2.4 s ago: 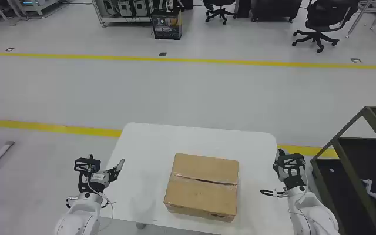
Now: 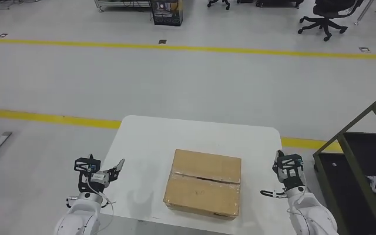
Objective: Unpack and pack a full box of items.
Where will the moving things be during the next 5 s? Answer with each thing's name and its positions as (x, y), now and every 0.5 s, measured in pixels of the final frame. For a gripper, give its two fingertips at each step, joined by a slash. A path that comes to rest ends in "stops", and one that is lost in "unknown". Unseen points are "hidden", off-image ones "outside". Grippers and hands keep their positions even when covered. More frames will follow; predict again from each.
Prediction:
brown cardboard box: (203, 184) (203, 184) (196, 184) (186, 183) (172, 182) (163, 183) stops
clear tape strip: (206, 179) (206, 179) (198, 178) (188, 177) (174, 178) (164, 178) stops
robot's left gripper: (88, 156)/(125, 161) (88, 156)/(125, 161) (88, 156)/(125, 161) (88, 156)/(125, 161) (88, 156)/(125, 161) (88, 156)/(125, 161) (88, 156)/(125, 161) (101, 155)/(137, 165) (127, 160)/(160, 177) (142, 160)/(174, 180) (174, 157)/(198, 183)
robot's right gripper: (276, 151)/(276, 151) (261, 167)/(261, 167) (235, 171)/(235, 171) (222, 174)/(222, 173) (206, 178)/(206, 177) (208, 175)/(208, 174) (250, 164)/(251, 164) (257, 165)/(257, 165) (265, 164)/(265, 164) (264, 165)/(264, 165) (270, 165)/(271, 165)

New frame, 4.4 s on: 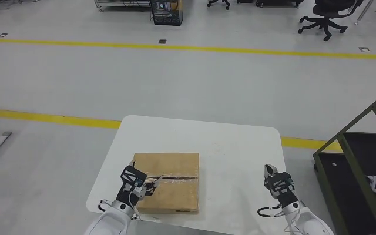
clear tape strip: (164, 178) (164, 178) (164, 178) (164, 178) (164, 178) (164, 178) (164, 178) (163, 177) (154, 176) (139, 176) (123, 175)
robot's left gripper: (131, 160)/(164, 177) (171, 158)/(197, 183) (178, 161)/(199, 187) (179, 163)/(199, 189) (176, 160)/(198, 184) (172, 160)/(191, 179) (177, 166)/(192, 181) (183, 172)/(183, 173) (173, 167)/(173, 167) (139, 162)/(139, 162) (105, 158)/(106, 158)
robot's right gripper: (264, 165)/(264, 165) (269, 165)/(269, 164) (269, 166)/(270, 166) (270, 167)/(271, 167) (271, 167)/(272, 167) (269, 167)/(269, 167) (270, 166)/(270, 166) (268, 166)/(269, 165) (265, 165)/(266, 165) (261, 164)/(261, 164) (260, 164)/(260, 164)

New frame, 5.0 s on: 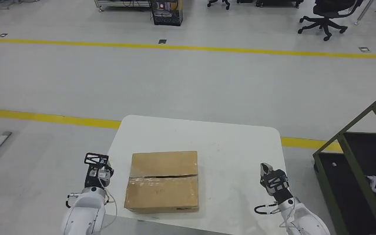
brown cardboard box: (163, 182) (163, 182) (163, 182) (163, 182) (163, 182) (163, 182) (163, 181) (165, 181) (167, 181) (175, 180) (182, 178)
clear tape strip: (123, 175) (102, 170) (93, 174) (87, 178) (80, 180) (83, 181) (96, 188) (98, 190) (101, 192) hidden hidden
robot's left gripper: (105, 158)/(106, 158) (77, 157)/(77, 157) (74, 162)/(75, 162) (70, 170)/(72, 170) (38, 181)/(76, 173) (30, 188)/(66, 169) (67, 179)/(101, 176) (109, 183)/(110, 183) (123, 183)/(124, 183) (136, 173)/(136, 173) (144, 172)/(145, 172)
robot's right gripper: (260, 164)/(260, 164) (258, 163)/(258, 163) (259, 165)/(259, 165) (258, 166)/(259, 166) (259, 167)/(259, 167) (258, 168)/(259, 168) (257, 167)/(257, 167) (253, 168)/(253, 168) (243, 168)/(243, 168) (243, 168)/(244, 168) (247, 168)/(248, 168)

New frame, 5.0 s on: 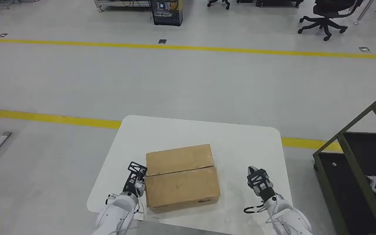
brown cardboard box: (182, 178) (182, 178) (182, 178) (182, 178) (182, 178) (182, 178) (181, 179) (189, 178) (196, 179) (200, 178) (200, 178)
robot's left gripper: (144, 172)/(145, 172) (137, 170)/(137, 170) (121, 161)/(122, 161) (125, 183)/(125, 183) (136, 190)/(136, 190) (139, 191)/(139, 191) (145, 189)/(145, 189) (154, 185)/(154, 185) (162, 182)/(162, 182) (164, 179)/(165, 179) (154, 170)/(168, 181)
robot's right gripper: (247, 168)/(248, 168) (246, 167)/(246, 167) (248, 168)/(249, 168) (242, 166)/(242, 165) (225, 169)/(226, 169) (215, 178)/(216, 177) (215, 181)/(215, 181) (221, 182)/(221, 182) (229, 184)/(229, 184) (231, 185)/(231, 185) (233, 185)/(233, 185)

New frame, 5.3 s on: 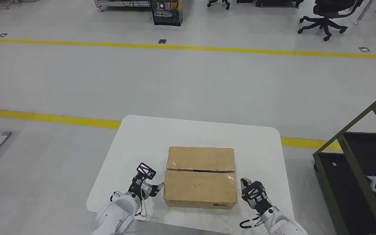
robot's left gripper: (141, 168)/(165, 185) (127, 171)/(155, 184) (116, 169)/(147, 180) (123, 160)/(154, 171) (125, 158)/(156, 170) (125, 158)/(156, 170) (125, 158)/(156, 170) (125, 158)/(156, 170) (125, 158)/(156, 170) (125, 158)/(157, 169) (136, 153)/(167, 171)
robot's right gripper: (239, 180)/(240, 180) (243, 178)/(259, 163) (242, 187)/(265, 162) (232, 196)/(246, 171) (233, 194)/(245, 170) (240, 178)/(243, 164) (237, 182)/(242, 169) (230, 182)/(237, 170) (226, 182)/(232, 172) (221, 188)/(223, 182) (225, 199)/(225, 190)

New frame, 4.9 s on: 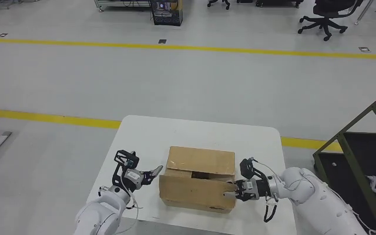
robot's left gripper: (132, 153)/(163, 168) (147, 154)/(176, 177) (152, 157)/(179, 183) (151, 163)/(178, 190) (158, 173)/(181, 204) (156, 177)/(179, 209) (154, 177)/(178, 208) (149, 171)/(174, 199) (149, 169)/(175, 195) (149, 166)/(176, 192) (149, 166)/(175, 191)
robot's right gripper: (224, 197)/(224, 189) (224, 207)/(224, 192) (222, 217)/(220, 199) (222, 225)/(219, 208) (226, 223)/(221, 195) (228, 192)/(228, 186) (214, 209)/(214, 208) (212, 212)/(212, 211) (211, 197)/(211, 194) (234, 184)/(241, 163) (232, 185)/(241, 162)

